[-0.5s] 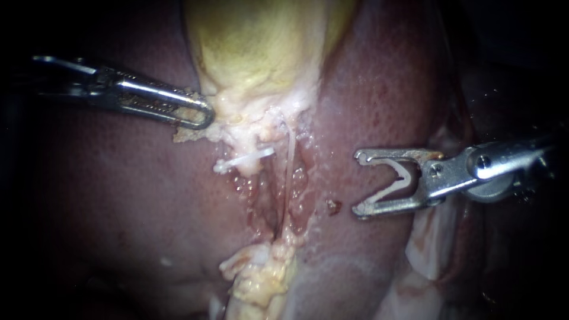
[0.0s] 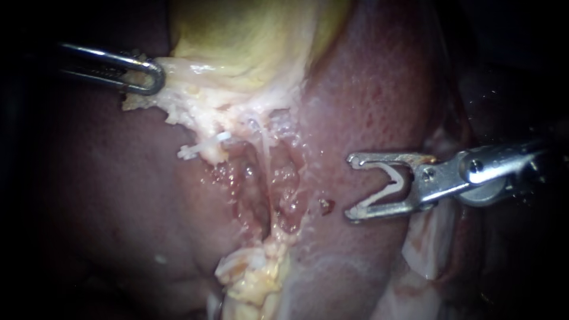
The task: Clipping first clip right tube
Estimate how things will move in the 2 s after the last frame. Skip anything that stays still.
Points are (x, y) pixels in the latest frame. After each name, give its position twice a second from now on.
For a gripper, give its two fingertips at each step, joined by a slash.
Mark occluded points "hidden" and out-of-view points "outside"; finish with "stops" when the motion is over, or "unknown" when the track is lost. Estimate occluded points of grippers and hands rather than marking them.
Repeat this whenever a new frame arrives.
white surgical clip: (377, 186) (324, 223) (281, 212) (275, 231) (271, 242)
right gripper: (349, 159)/(347, 215) (295, 204)/(296, 252) (253, 195)/(253, 239) (244, 217)/(244, 253) (238, 230)/(238, 261)

